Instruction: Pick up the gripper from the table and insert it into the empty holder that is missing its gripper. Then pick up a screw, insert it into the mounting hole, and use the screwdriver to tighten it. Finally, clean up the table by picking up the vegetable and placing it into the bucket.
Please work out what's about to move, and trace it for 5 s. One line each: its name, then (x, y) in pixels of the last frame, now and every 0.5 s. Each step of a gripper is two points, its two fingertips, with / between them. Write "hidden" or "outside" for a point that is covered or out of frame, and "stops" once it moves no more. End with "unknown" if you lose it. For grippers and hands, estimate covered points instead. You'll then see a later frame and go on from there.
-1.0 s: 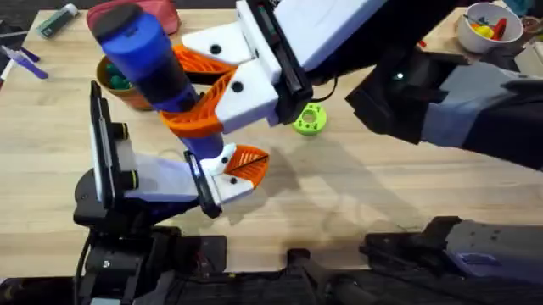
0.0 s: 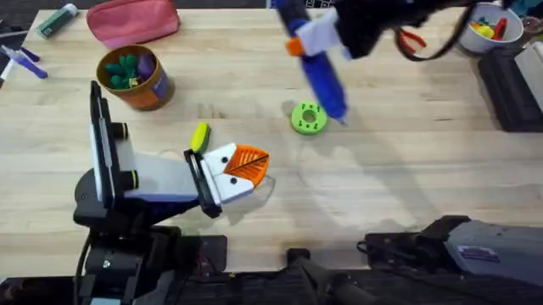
blue electric screwdriver: (314, 54) (353, 82) (376, 102) (377, 108) (378, 115) stops
left gripper: (269, 154)/(269, 157) (269, 154)/(269, 157) (269, 154)/(269, 157) (269, 154)/(269, 157) (269, 154)/(269, 157) (265, 147)/(273, 165) (258, 135)/(279, 178) (212, 113)/(253, 146) (179, 109)/(227, 126) (166, 119)/(212, 124) (172, 130)/(218, 133)
right gripper: (308, 36)/(287, 47) (345, 70)/(330, 84) (366, 93)/(355, 110) (364, 100)/(354, 122) (362, 107)/(353, 134) (367, 97)/(356, 122) (378, 75)/(360, 95) (408, 78)/(386, 89) (416, 99)/(392, 106) (407, 121)/(383, 129) (407, 121)/(383, 129)

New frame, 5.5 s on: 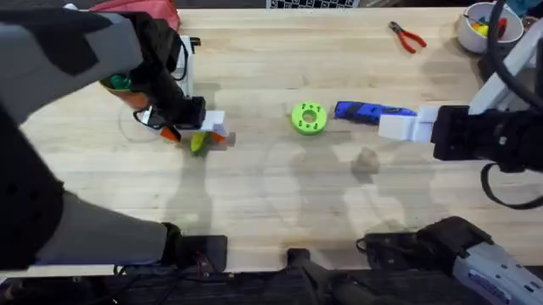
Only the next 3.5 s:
yellow and green toy corn: (200, 138) (197, 138) (193, 137) (144, 96) (94, 56) (107, 69) (103, 72) (103, 72)
left gripper: (179, 141)/(223, 141) (182, 141)/(214, 142) (186, 140)/(205, 143) (135, 98)/(158, 100) (84, 56)/(111, 58) (96, 65)/(127, 65) (79, 61)/(136, 55) (42, 26)/(119, 22)

